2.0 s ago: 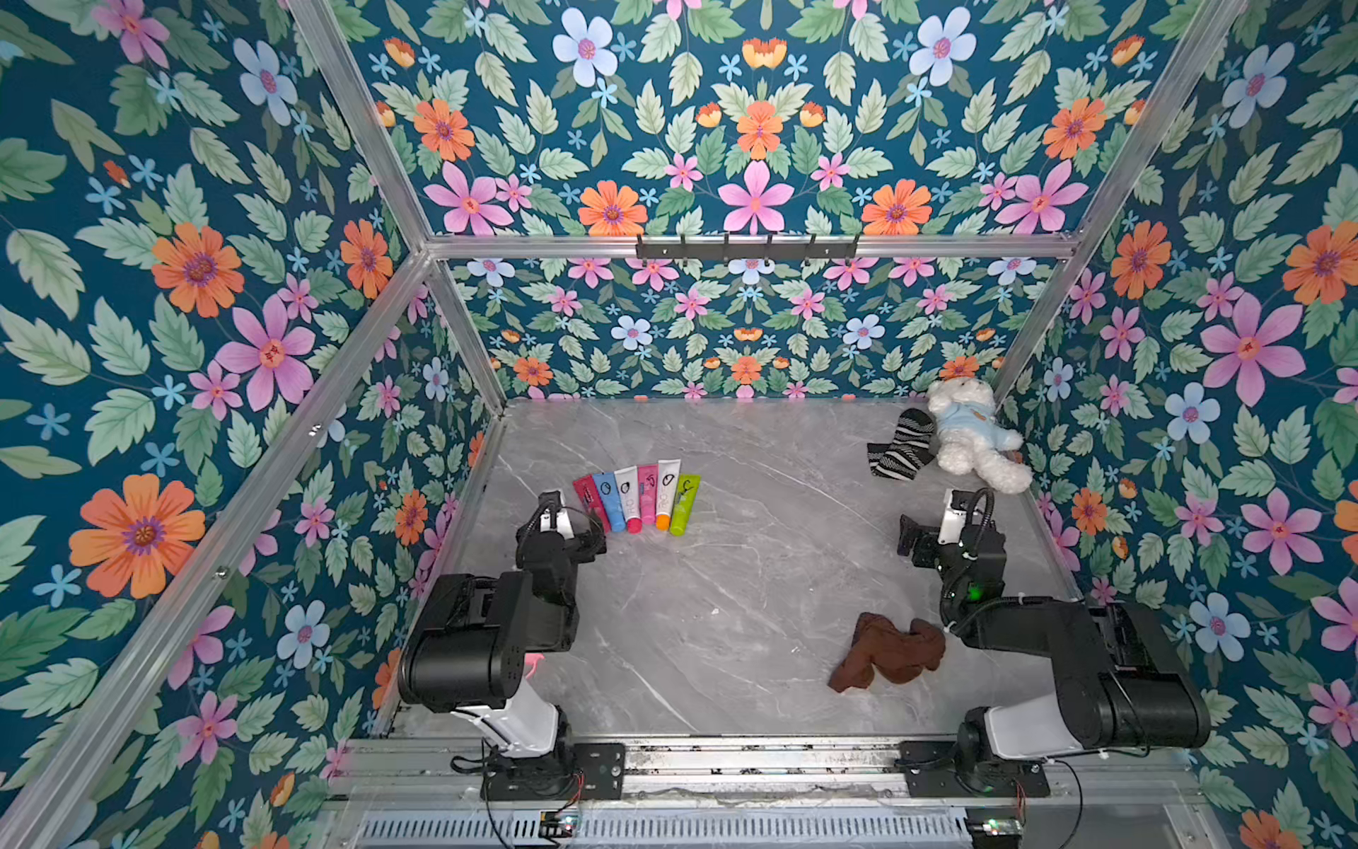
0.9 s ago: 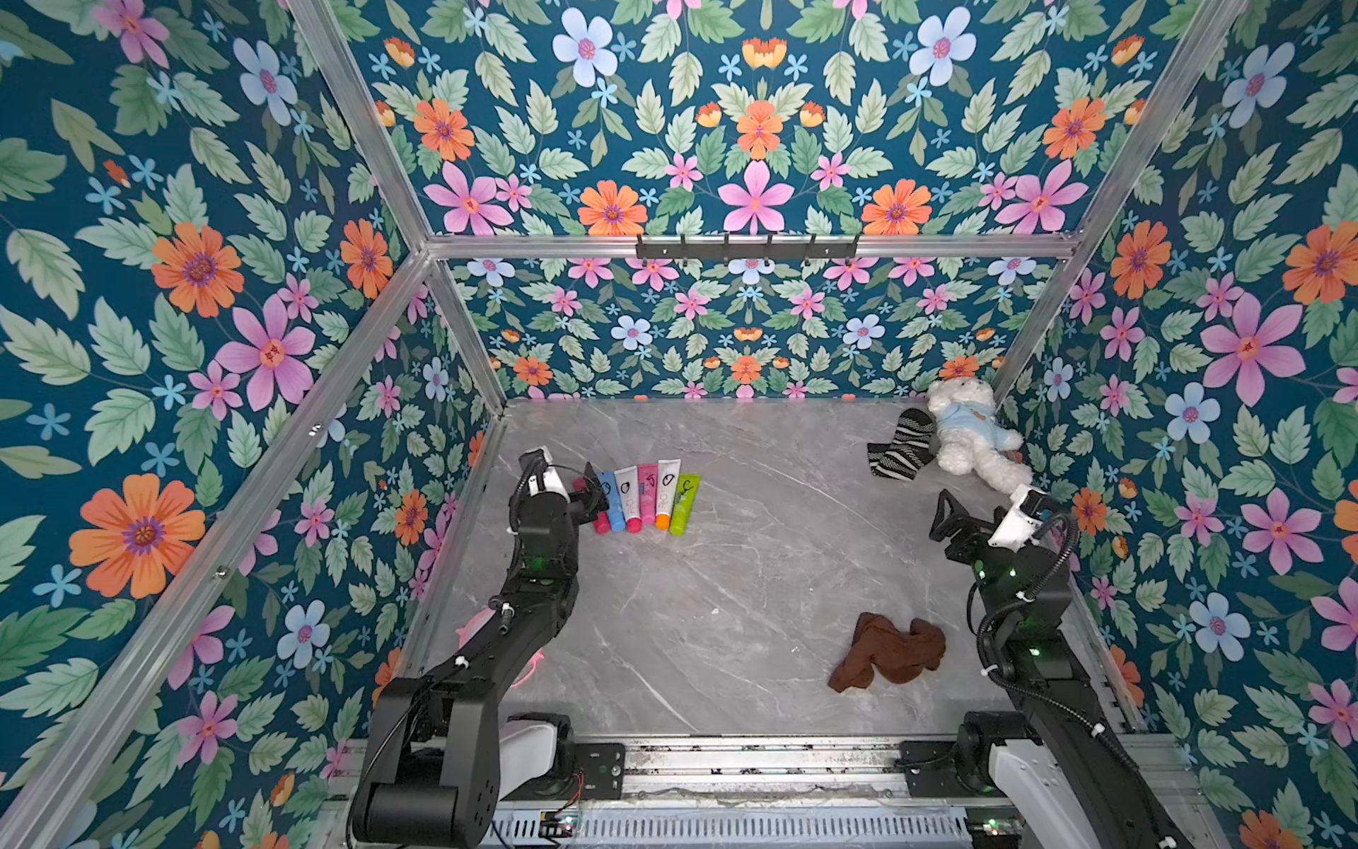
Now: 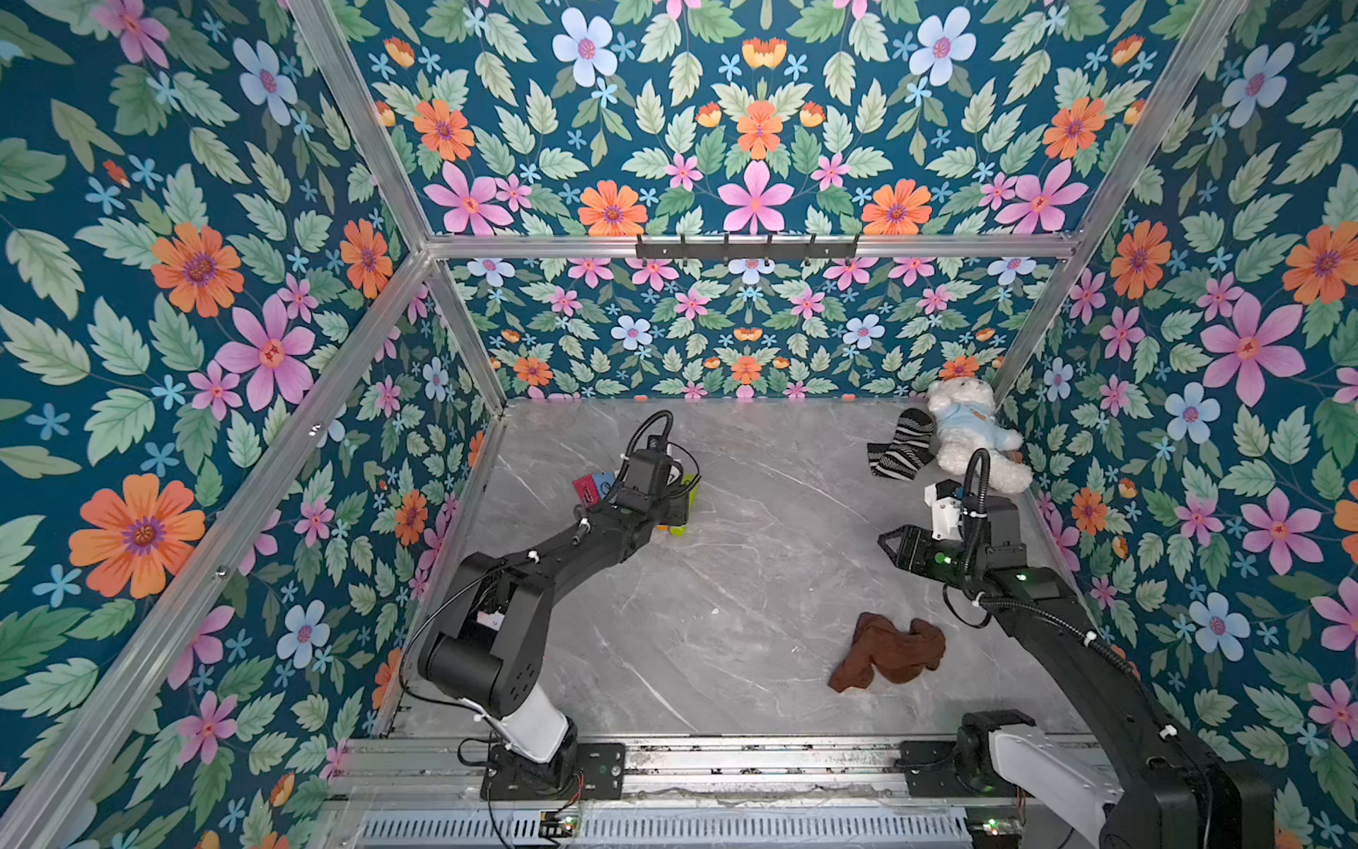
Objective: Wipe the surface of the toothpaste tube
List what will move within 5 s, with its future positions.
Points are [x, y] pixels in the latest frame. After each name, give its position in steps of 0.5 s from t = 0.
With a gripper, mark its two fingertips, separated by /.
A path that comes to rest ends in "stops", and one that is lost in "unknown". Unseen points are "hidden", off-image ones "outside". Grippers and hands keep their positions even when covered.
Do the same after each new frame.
lime green toothpaste tube: [683, 503] [683, 503] hidden [702, 514] [734, 576] [751, 599] stops
brown cloth: [887, 652] [887, 652] [887, 652] [887, 652] [887, 652] [885, 654] [853, 628] [808, 596] stops
robot's left gripper: [654, 492]/[684, 495] [666, 510]/[693, 514] [675, 521]/[697, 524] [686, 541]/[698, 544] [709, 612]/[721, 618] [722, 626]/[733, 633] stops
robot's right gripper: [882, 537]/[902, 544] [878, 540]/[897, 545] [877, 541]/[894, 546] [859, 555]/[877, 558] [845, 611]/[867, 610] [859, 648]/[885, 649] [836, 618]/[837, 618] [789, 579]/[790, 579] [783, 571]/[806, 565] [759, 589]/[773, 584] [766, 581]/[766, 581]

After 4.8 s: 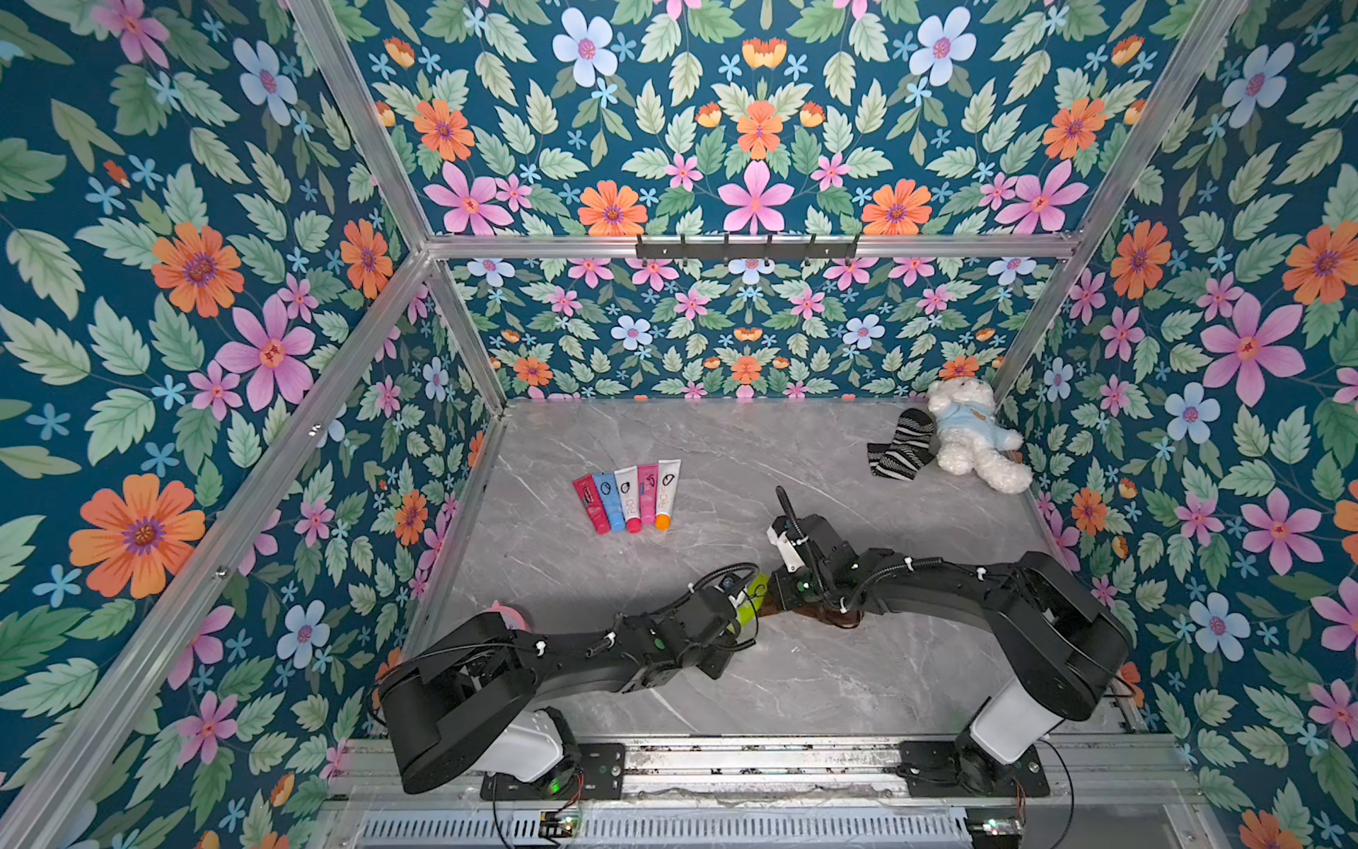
robot's right gripper: [772, 587]/[772, 587] [752, 592]/[752, 592] [771, 577]/[771, 577] [756, 600]/[756, 600] [791, 579]/[791, 579] [759, 608]/[759, 608] [783, 589]/[783, 589] [790, 595]/[801, 595] [807, 616]/[826, 615] [780, 603]/[792, 601] [808, 584]/[808, 583]

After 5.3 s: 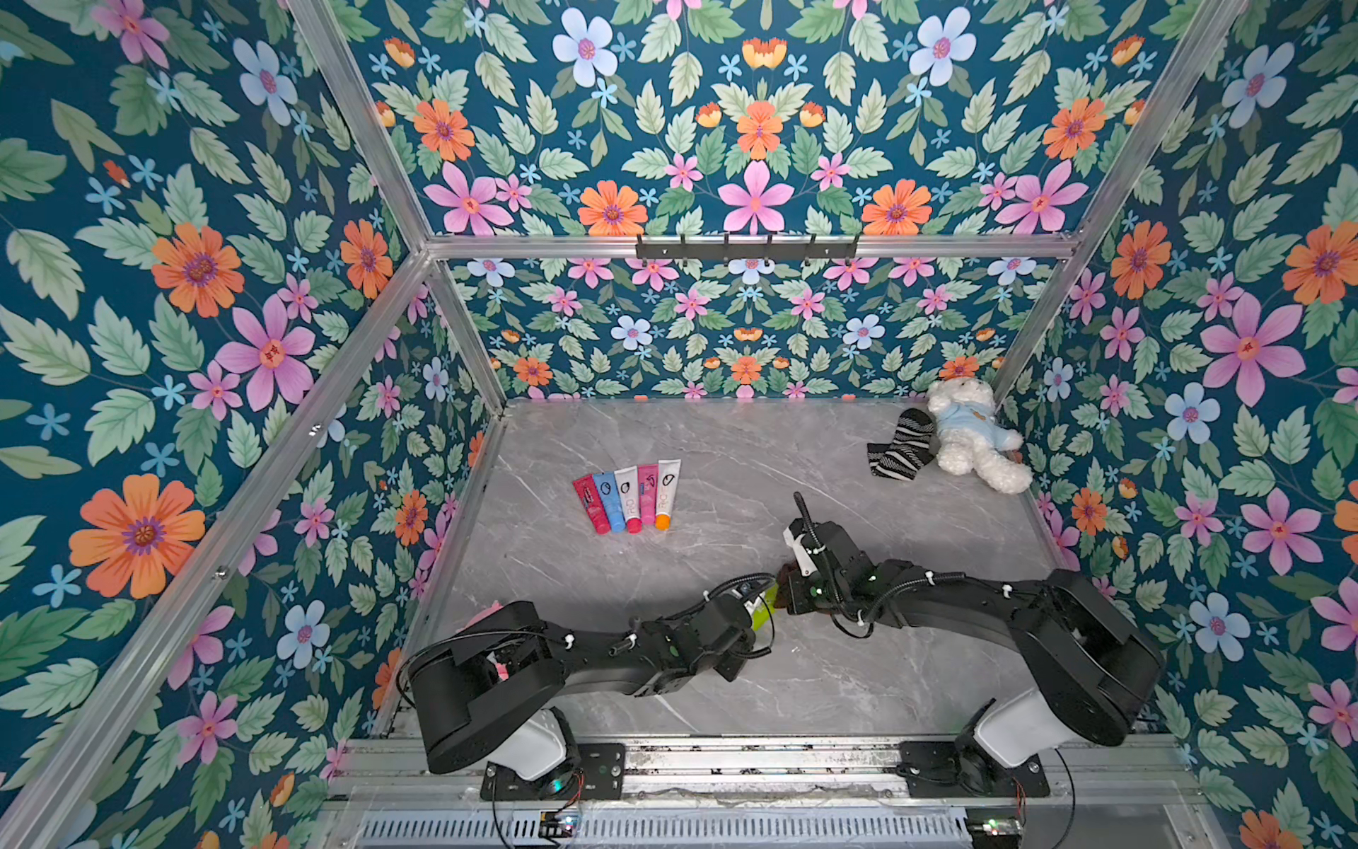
brown cloth: [806, 588] [800, 592] [802, 595] [814, 584] [798, 599] [802, 593] [806, 588] [801, 593] [796, 599] [801, 593] [842, 583]
robot's right gripper: [784, 588]/[784, 588] [773, 592]/[774, 592] [766, 598]/[766, 598] [795, 595]/[795, 595] [767, 607]/[768, 607] [781, 599]/[781, 599] [767, 600]/[768, 600] [785, 592]/[785, 592] [771, 606]/[771, 606] [777, 600]/[778, 600] [834, 593]/[835, 593]

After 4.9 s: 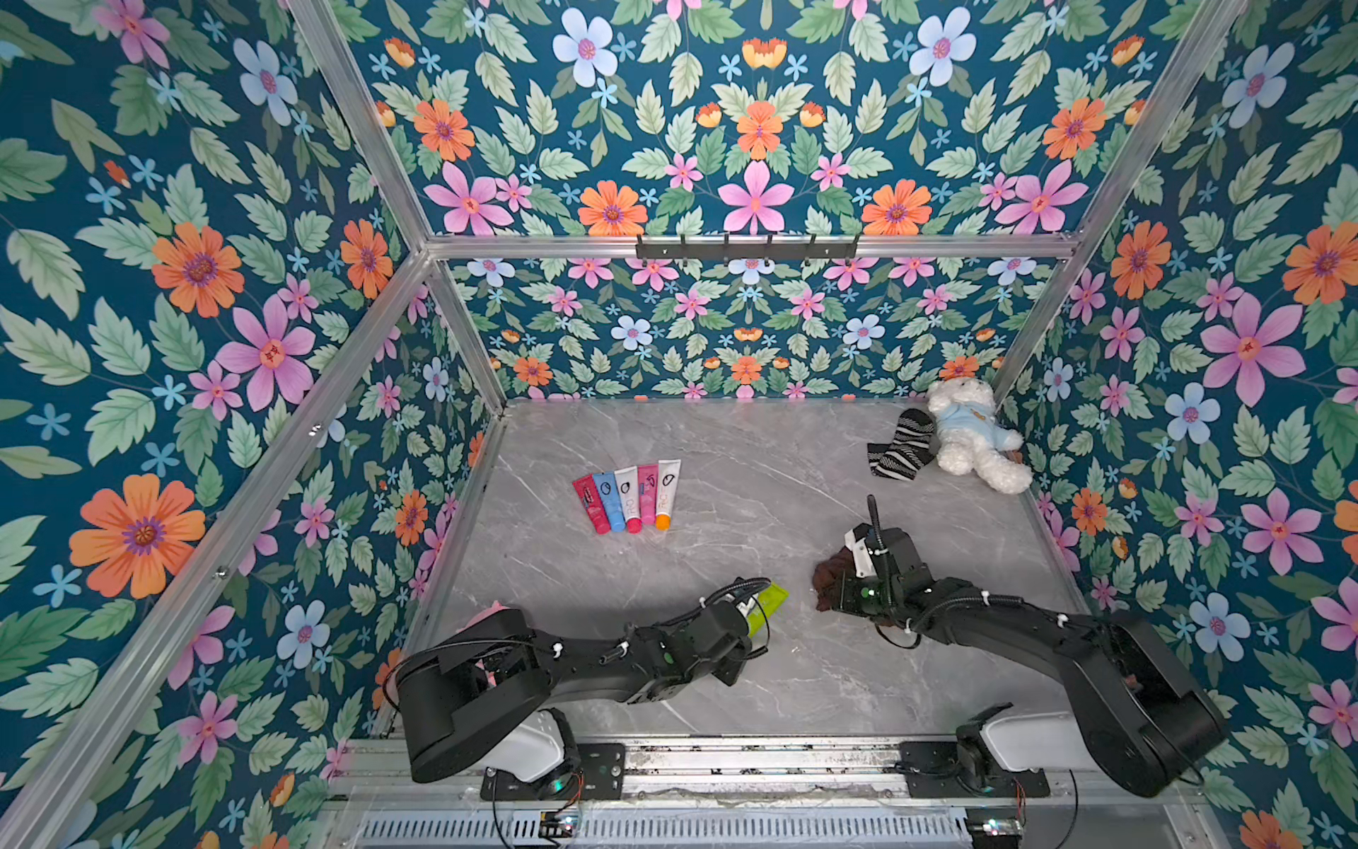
lime green toothpaste tube: [764, 609] [762, 607] [757, 618] [759, 618] [755, 610] [741, 593] [743, 587] [751, 584] stops
robot's left gripper: [733, 634]/[744, 641] [753, 626]/[777, 637] [737, 608]/[754, 610] [747, 617]/[762, 617] [757, 616]/[761, 616] [731, 583]/[731, 583] [725, 582]/[727, 583] [733, 582]/[754, 592] [716, 597]/[752, 606] [736, 619]/[767, 628] [738, 628]/[750, 633]

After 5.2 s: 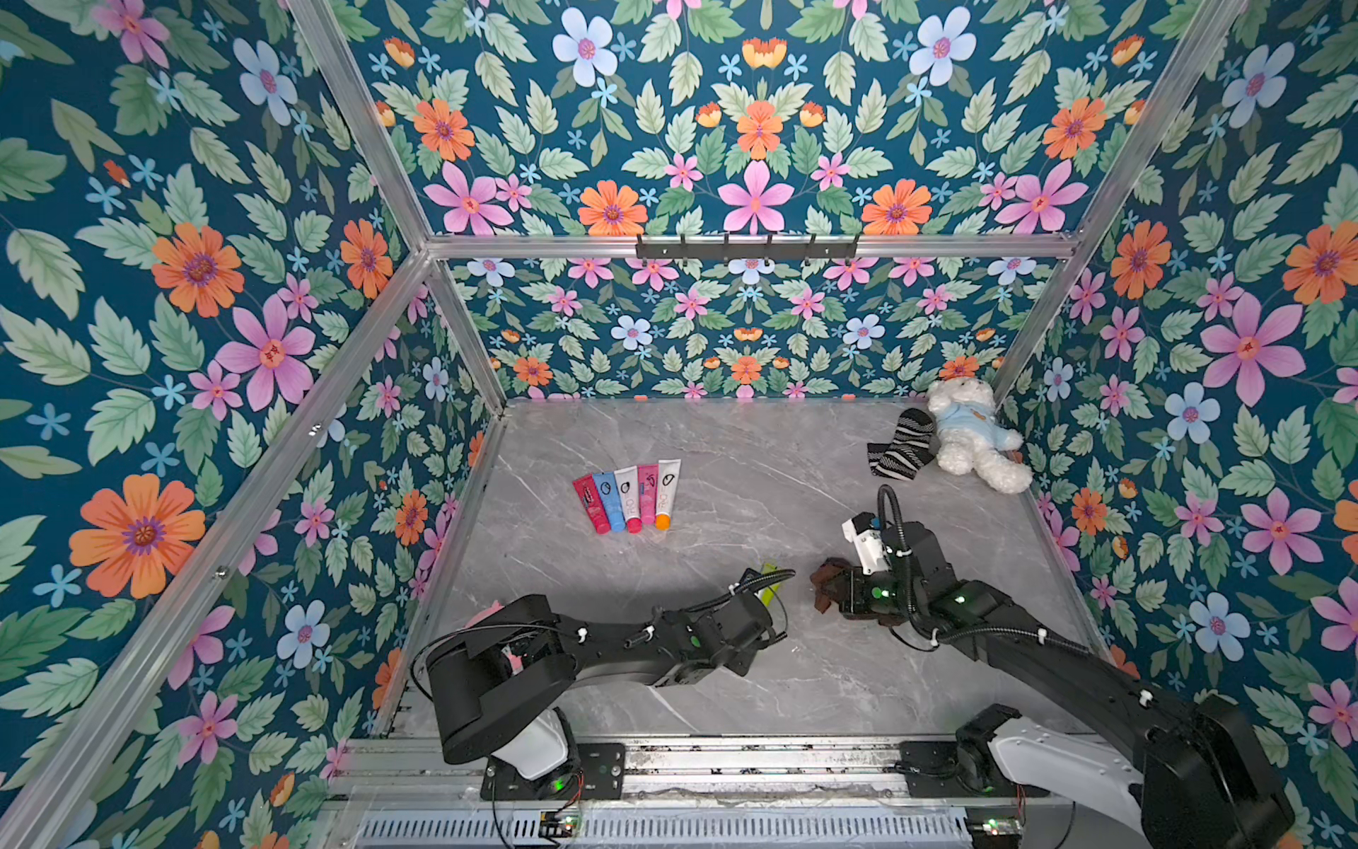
lime green toothpaste tube: [760, 592] [764, 609] [762, 610] [762, 614] [762, 616] [763, 614] [760, 588] [777, 512] [829, 479] [849, 486] [852, 490]
brown cloth: [842, 588] [836, 596] [822, 594] [810, 597] [810, 601] [816, 598] [824, 595] [837, 609] [842, 624] stops
robot's left gripper: [735, 629]/[747, 636] [732, 635]/[743, 643] [734, 636]/[745, 645] [736, 634]/[746, 643] [738, 634]/[749, 643] [736, 637]/[747, 646] [736, 630]/[746, 638] [754, 537]/[767, 540] [824, 497]/[836, 498] [838, 513]/[850, 513] [840, 510]/[866, 510]
robot's right gripper: [822, 584]/[822, 584] [785, 587]/[785, 587] [772, 585]/[772, 585] [752, 613]/[752, 613] [780, 587]/[780, 587] [763, 620]/[763, 620] [804, 581]/[804, 581] [838, 636]/[838, 636] [843, 653]/[843, 653] stops

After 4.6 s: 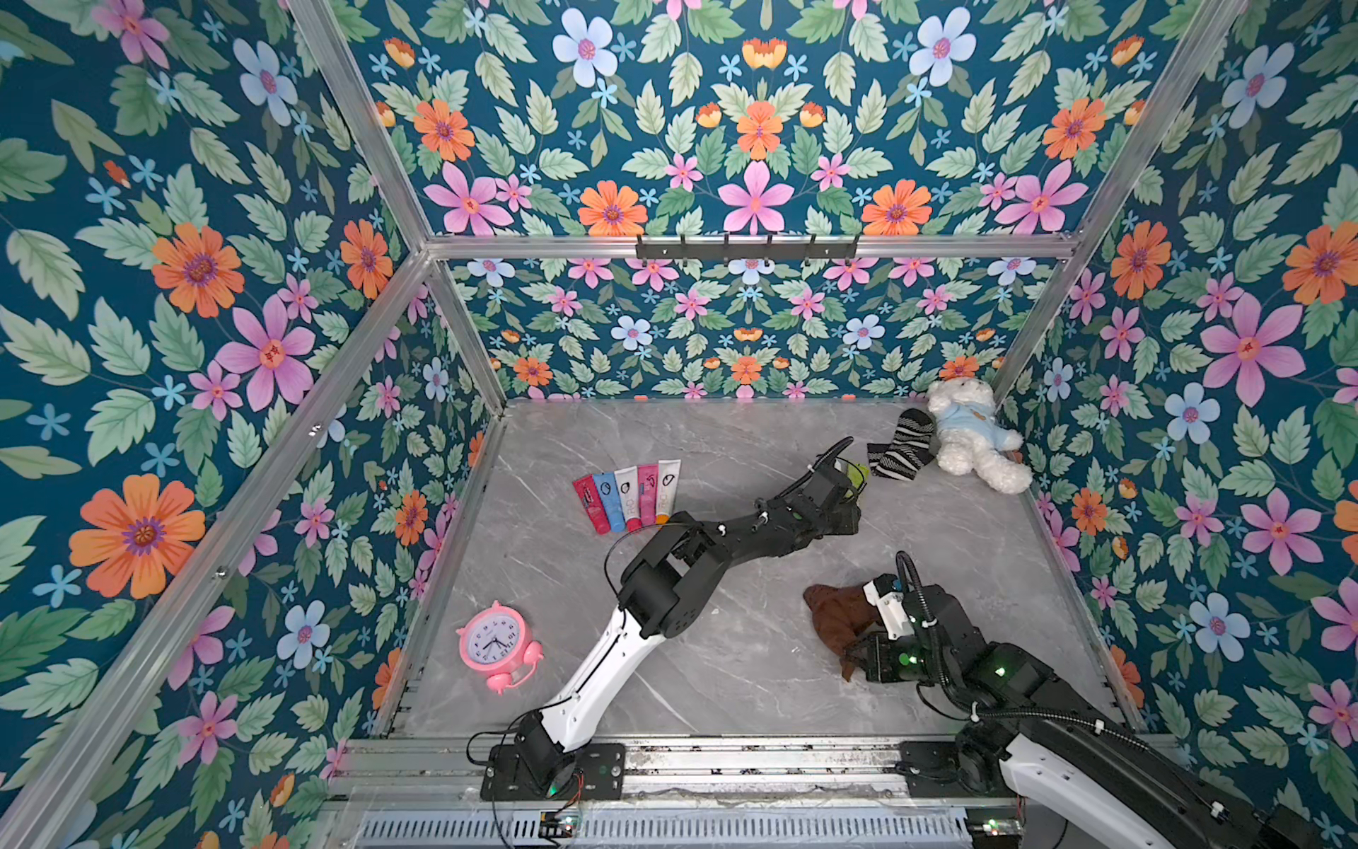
brown cloth: [842, 626] [842, 626] [842, 626] [842, 626] [842, 626] [842, 626] [842, 626] [844, 620] [842, 608] [830, 601] [808, 607]
white toothpaste tube with orange cap: [666, 492] [666, 492] [666, 492] [666, 492] hidden hidden hidden [724, 533] [749, 568] [766, 609] [760, 616]
robot's left gripper: [839, 512]/[859, 511] [841, 511]/[866, 510] [851, 508]/[875, 507] [743, 468]/[772, 468] [671, 501]/[696, 503] [650, 512]/[673, 513] [662, 518]/[679, 519] [675, 528]/[685, 528] [720, 613]/[730, 620] [739, 635]/[749, 643] [737, 639]/[746, 647]
robot's right gripper: [845, 652]/[846, 652] [846, 652]/[846, 652] [846, 651]/[846, 651] [846, 651]/[846, 651] [846, 651]/[846, 651] [846, 651]/[846, 651] [846, 652]/[846, 652] [846, 649]/[847, 649] [828, 598]/[829, 598] [793, 583]/[793, 583] [767, 602]/[767, 602]

